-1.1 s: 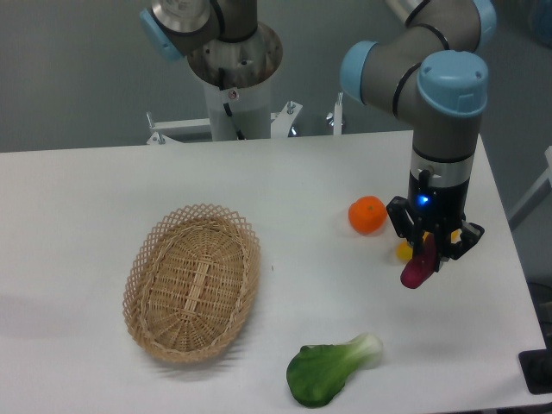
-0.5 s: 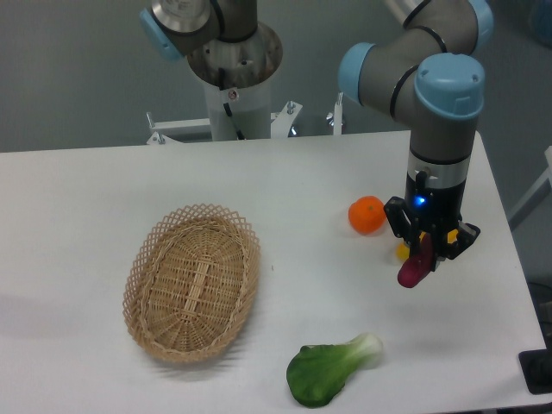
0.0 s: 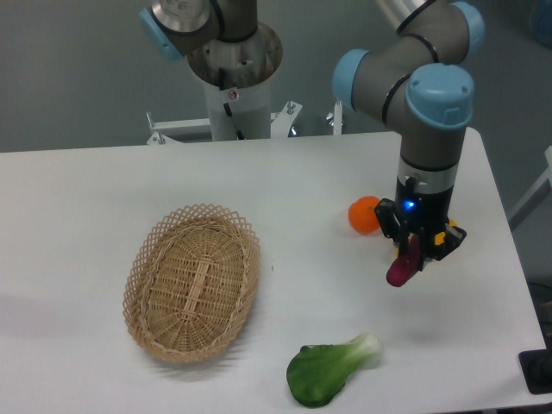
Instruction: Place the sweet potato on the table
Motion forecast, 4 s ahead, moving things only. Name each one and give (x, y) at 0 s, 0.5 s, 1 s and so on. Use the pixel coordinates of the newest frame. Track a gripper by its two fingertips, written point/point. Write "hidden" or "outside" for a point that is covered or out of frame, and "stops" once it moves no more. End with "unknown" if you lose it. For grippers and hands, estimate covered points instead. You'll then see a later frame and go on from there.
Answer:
purple sweet potato: (405, 263) (375, 265) (342, 271) (320, 271) (317, 275) (323, 279) (325, 274) stops
gripper: (417, 263)/(408, 259) (387, 265)/(379, 261) (355, 269)/(347, 265) (329, 268)/(321, 263) (328, 271)/(317, 265) (361, 288)/(320, 267) (436, 285)/(384, 269) (505, 247)/(451, 223) (507, 239)/(455, 213)

